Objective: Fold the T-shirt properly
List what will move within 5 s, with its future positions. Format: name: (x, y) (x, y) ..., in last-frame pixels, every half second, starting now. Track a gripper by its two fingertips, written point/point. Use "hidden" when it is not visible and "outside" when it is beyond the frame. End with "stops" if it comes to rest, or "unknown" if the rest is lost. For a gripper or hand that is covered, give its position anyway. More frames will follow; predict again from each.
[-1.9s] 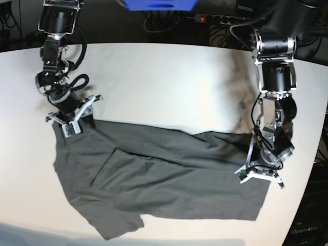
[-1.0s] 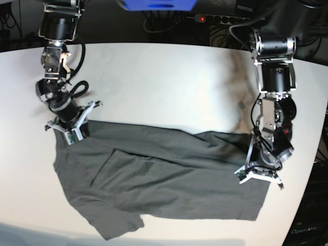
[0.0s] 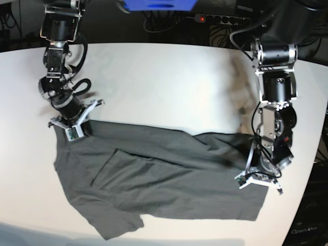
dark grey T-shirt: (152, 176) (152, 176) (152, 176) (152, 176) (152, 176) (152, 176) (152, 176) (153, 174) (158, 168) (161, 160) (161, 154)
robot's left gripper: (260, 175)/(260, 174) (256, 192)/(256, 190) (259, 177)/(258, 176) (259, 188)/(259, 187) (263, 189)/(263, 187) (259, 178)/(259, 177) (259, 157)/(259, 156) (267, 150)/(266, 149) (281, 136)/(281, 135) (285, 118)/(285, 118) (285, 111)/(285, 111)
robot's right gripper: (89, 133)/(89, 133) (90, 132)/(89, 132) (90, 132)/(89, 132) (90, 131)/(90, 131) (90, 130)/(90, 131) (91, 130)/(90, 130) (91, 130)/(90, 130) (89, 128)/(89, 128) (83, 124)/(82, 124) (82, 116)/(81, 116) (75, 106)/(74, 106)

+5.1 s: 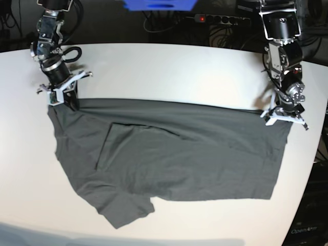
dark grey T-shirt: (161, 153) (159, 151) (157, 150) (155, 149) (155, 149) (155, 148) (155, 148) (155, 148) (150, 146) (142, 143) (136, 140)
robot's left gripper: (284, 110)/(284, 110) (279, 107)/(279, 106) (267, 106)/(267, 105) (265, 106)/(265, 105) (267, 105)/(266, 104) (265, 105)/(264, 104) (272, 105)/(271, 104) (276, 105)/(276, 104) (275, 109)/(274, 108) (276, 109)/(275, 109) (276, 100)/(275, 100)
robot's right gripper: (73, 105)/(72, 105) (66, 101)/(65, 101) (52, 94)/(51, 94) (52, 84)/(51, 84) (51, 97)/(50, 97) (63, 104)/(62, 104) (60, 122)/(59, 122) (77, 118)/(76, 118) (58, 115)/(57, 115) (44, 100)/(44, 100) (46, 93)/(45, 92)

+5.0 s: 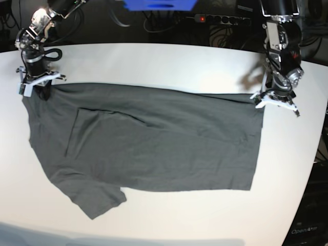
dark grey T-shirt: (136, 140) (135, 139) (135, 139) (137, 133) (139, 127) (141, 121) (143, 118) (143, 118) (141, 115) stops
robot's left gripper: (276, 100)/(275, 100) (270, 121)/(269, 120) (254, 114)/(254, 113) (256, 103)/(256, 102) (262, 93)/(261, 92) (264, 83)/(263, 82) (271, 82)/(271, 82) (272, 87)/(271, 86) (272, 86)/(271, 86) (274, 81)/(273, 80) (274, 81)/(273, 80)
robot's right gripper: (46, 93)/(45, 92) (46, 91)/(45, 90) (46, 90)/(45, 90) (45, 86)/(45, 86) (45, 75)/(44, 75) (45, 68)/(44, 68) (45, 68)/(44, 68) (45, 68)/(44, 67) (42, 63)/(42, 63) (42, 64)/(42, 64) (40, 66)/(40, 66)

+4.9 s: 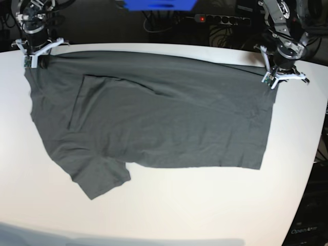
robot's left gripper: (274, 81)/(273, 80) (273, 80)/(272, 79) (271, 83)/(270, 82) (274, 109)/(273, 109) (275, 142)/(274, 141) (275, 153)/(273, 152) (282, 168)/(261, 157) (285, 173)/(265, 163) (278, 176)/(259, 166) (265, 175)/(247, 166) (267, 169)/(249, 161)
robot's right gripper: (42, 65)/(42, 65) (32, 74)/(31, 74) (34, 72)/(33, 72) (31, 77)/(31, 76) (43, 100)/(42, 100) (48, 109)/(27, 112) (59, 123)/(33, 128) (57, 120)/(32, 125) (57, 120)/(32, 125) (59, 115)/(34, 121) (59, 115)/(34, 120)

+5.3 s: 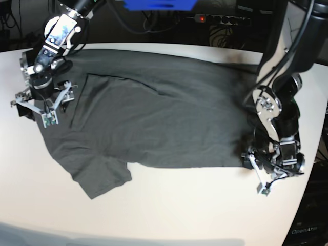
robot's left gripper: (264, 169)/(246, 162) (263, 164)/(244, 158) (264, 161)/(245, 155) (262, 159)/(248, 156) (258, 158)/(252, 157) (253, 159)/(249, 158) (251, 158)/(248, 157) (252, 155)/(249, 154) (253, 154)/(250, 154) stops
robot's right gripper: (60, 113)/(35, 118) (60, 112)/(35, 118) (60, 112)/(35, 118) (59, 112)/(35, 118) (59, 112)/(35, 118) (60, 120)/(35, 126) (71, 147)/(48, 154) (86, 162)/(64, 172) (78, 176)/(56, 183) (70, 183)/(48, 181) (66, 190)/(47, 184)

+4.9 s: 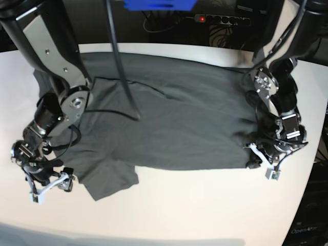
dark grey T-shirt: (150, 116) (150, 116) (150, 116) (150, 116) (150, 116) (150, 116) (151, 115) (152, 114) (152, 111) (153, 108) (154, 106)
robot's left gripper: (254, 153)/(251, 152) (256, 152)/(253, 152) (258, 151)/(255, 150) (259, 151)/(256, 150) (259, 150)/(256, 150) (259, 150)/(256, 150) (258, 150)/(256, 150) (267, 145)/(265, 145) (265, 145)/(263, 145) (266, 142)/(264, 141) (275, 148)/(273, 148)
robot's right gripper: (68, 189)/(48, 183) (67, 180)/(49, 172) (78, 170)/(61, 163) (79, 170)/(62, 163) (84, 163)/(66, 159) (87, 159)/(68, 156) (78, 156)/(77, 156) (79, 156)/(78, 156) (78, 154)/(77, 154) (76, 144)/(75, 145) (73, 153)/(71, 153)

